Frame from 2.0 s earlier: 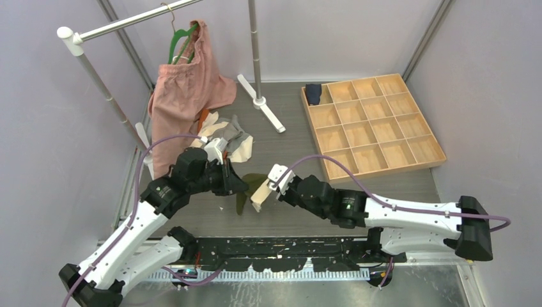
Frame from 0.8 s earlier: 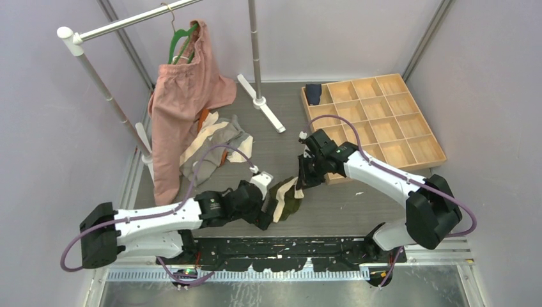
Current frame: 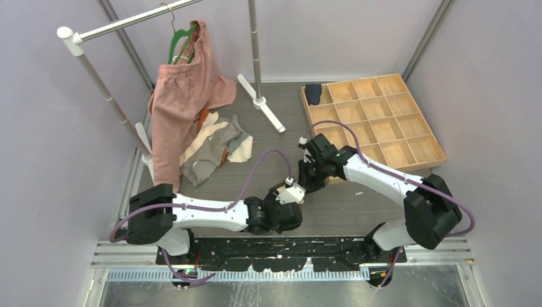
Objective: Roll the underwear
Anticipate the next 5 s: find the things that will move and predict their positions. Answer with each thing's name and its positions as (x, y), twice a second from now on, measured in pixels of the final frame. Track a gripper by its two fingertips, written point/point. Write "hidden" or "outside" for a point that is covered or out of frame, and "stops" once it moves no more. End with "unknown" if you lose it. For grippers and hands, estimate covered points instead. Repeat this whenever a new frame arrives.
olive green underwear with cream waistband: (285, 199) (285, 199) (285, 199) (285, 199) (285, 199) (277, 197) (270, 203) (268, 196) (254, 195) (263, 207) (266, 200)
robot's left gripper: (270, 209)/(282, 219) (271, 217)/(281, 226) (269, 213)/(277, 221) (269, 217)/(275, 225) (266, 217)/(266, 217) (252, 196)/(253, 196) (236, 190)/(237, 190) (246, 168)/(246, 168) (222, 163)/(223, 164) (248, 176)/(249, 176) (245, 157)/(257, 159)
robot's right gripper: (297, 194)/(297, 194) (297, 194)/(297, 194) (297, 194)/(297, 194) (297, 194)/(297, 194) (298, 195)/(299, 195) (300, 198)/(300, 198) (299, 206)/(300, 205) (298, 189)/(299, 189) (278, 213)/(279, 213) (297, 210)/(298, 210) (304, 190)/(311, 189)

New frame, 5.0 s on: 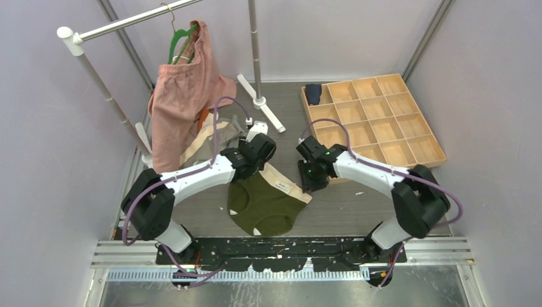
olive green underwear with cream waistband: (266, 200) (266, 200) (266, 200) (266, 200) (266, 198) (266, 198) (262, 196) (262, 195) (263, 194) (263, 194) (280, 200)
robot's left gripper: (245, 157)/(257, 159) (258, 168)/(261, 168) (265, 177)/(265, 177) (261, 176)/(262, 176) (261, 173)/(261, 173) (261, 173)/(261, 173) (262, 170)/(263, 170) (264, 170)/(265, 170) (260, 161)/(264, 161) (240, 183)/(245, 183) (231, 182)/(239, 181)
robot's right gripper: (304, 191)/(311, 190) (299, 175)/(304, 174) (292, 192)/(293, 192) (303, 198)/(303, 198) (316, 196)/(317, 196) (286, 205)/(287, 205) (293, 218)/(293, 218) (293, 210)/(297, 208) (303, 186)/(314, 186) (294, 199)/(297, 198) (316, 212)/(319, 212)

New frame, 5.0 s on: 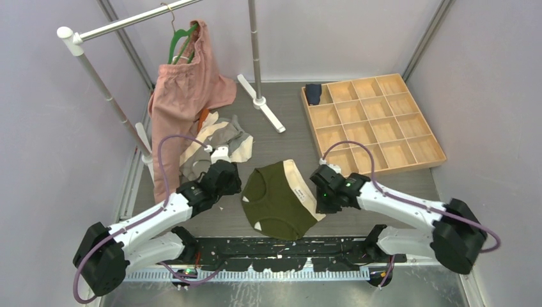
robot's left gripper: (231, 182)/(240, 181) (240, 174)/(247, 173) (276, 175)/(277, 175) (278, 190)/(279, 190) (277, 190)/(277, 190) (259, 168)/(262, 168) (250, 169)/(253, 169) (243, 168)/(250, 168) (249, 166)/(259, 165) (253, 167)/(258, 167) (257, 168)/(257, 168)
robot's right gripper: (317, 211)/(320, 212) (297, 163)/(304, 164) (286, 161)/(289, 161) (289, 164)/(291, 164) (289, 158)/(297, 158) (285, 156)/(293, 152) (288, 163)/(293, 157) (288, 163)/(289, 162) stops

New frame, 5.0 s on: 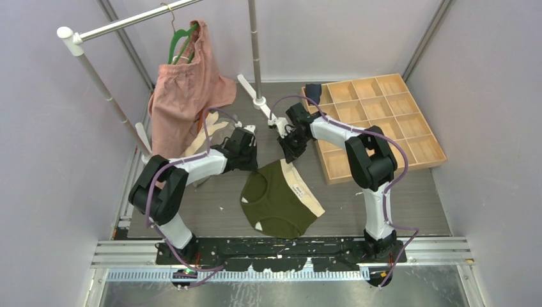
olive green underwear with cream waistband: (280, 199) (276, 189) (277, 183) (279, 188) (281, 193) (282, 197) (283, 201) stops
robot's left gripper: (257, 167)/(257, 167) (254, 154)/(254, 154) (254, 153)/(255, 153) (268, 168)/(269, 168) (273, 186)/(274, 186) (277, 199)/(278, 199) (277, 207)/(278, 207) (279, 207)/(282, 208) (273, 195)/(274, 195) (268, 195)/(268, 195) (260, 201)/(260, 201)
robot's right gripper: (287, 162)/(288, 162) (287, 151)/(288, 150) (291, 146)/(291, 145) (300, 157)/(300, 157) (302, 170)/(302, 170) (308, 185)/(310, 184) (308, 182)/(314, 179) (304, 181)/(305, 181) (301, 189)/(302, 189) (306, 198)/(308, 198) (302, 193)/(305, 194)

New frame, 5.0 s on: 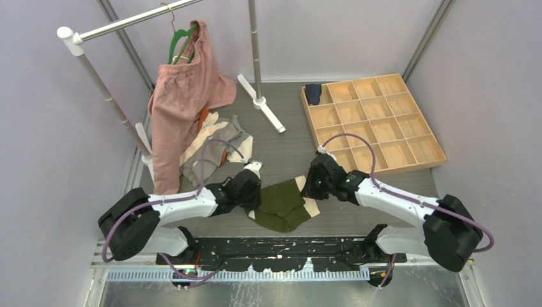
robot's left gripper: (259, 202)/(260, 202) (251, 212)/(251, 212) (242, 191)/(251, 191) (239, 192)/(252, 193) (241, 198)/(253, 200) (263, 196)/(275, 204) (289, 211)/(301, 222) (291, 217)/(300, 226) (293, 217)/(294, 218) (299, 216)/(300, 216) (290, 204)/(291, 204)
robot's right gripper: (301, 194)/(304, 195) (296, 188)/(299, 188) (295, 169)/(309, 168) (279, 156)/(292, 161) (280, 169)/(294, 172) (305, 190)/(319, 196) (303, 189)/(315, 195) (303, 191)/(313, 196) (307, 194)/(307, 194) (318, 194)/(318, 194) (312, 179)/(312, 179)

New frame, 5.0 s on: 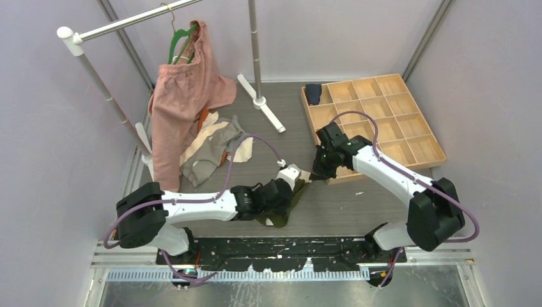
olive green underwear with cream waistband: (278, 198) (275, 196) (268, 195) (263, 197) (261, 198) (260, 198) (258, 201) (255, 203) stops
robot's left gripper: (289, 203)/(290, 204) (281, 197)/(281, 198) (270, 197)/(271, 197) (261, 200)/(262, 200) (259, 203)/(259, 203) (259, 203)/(259, 203) (255, 199)/(256, 199) (245, 204)/(245, 204) (244, 205)/(245, 205) (244, 205)/(244, 205) (246, 194)/(251, 194)
robot's right gripper: (311, 178)/(311, 178) (303, 173)/(303, 173) (293, 168)/(293, 168) (282, 167)/(283, 167) (270, 166)/(270, 166) (263, 168)/(263, 168) (260, 168)/(263, 168) (259, 167)/(265, 168) (263, 158)/(267, 158) (259, 177)/(259, 177) (260, 173)/(260, 173)

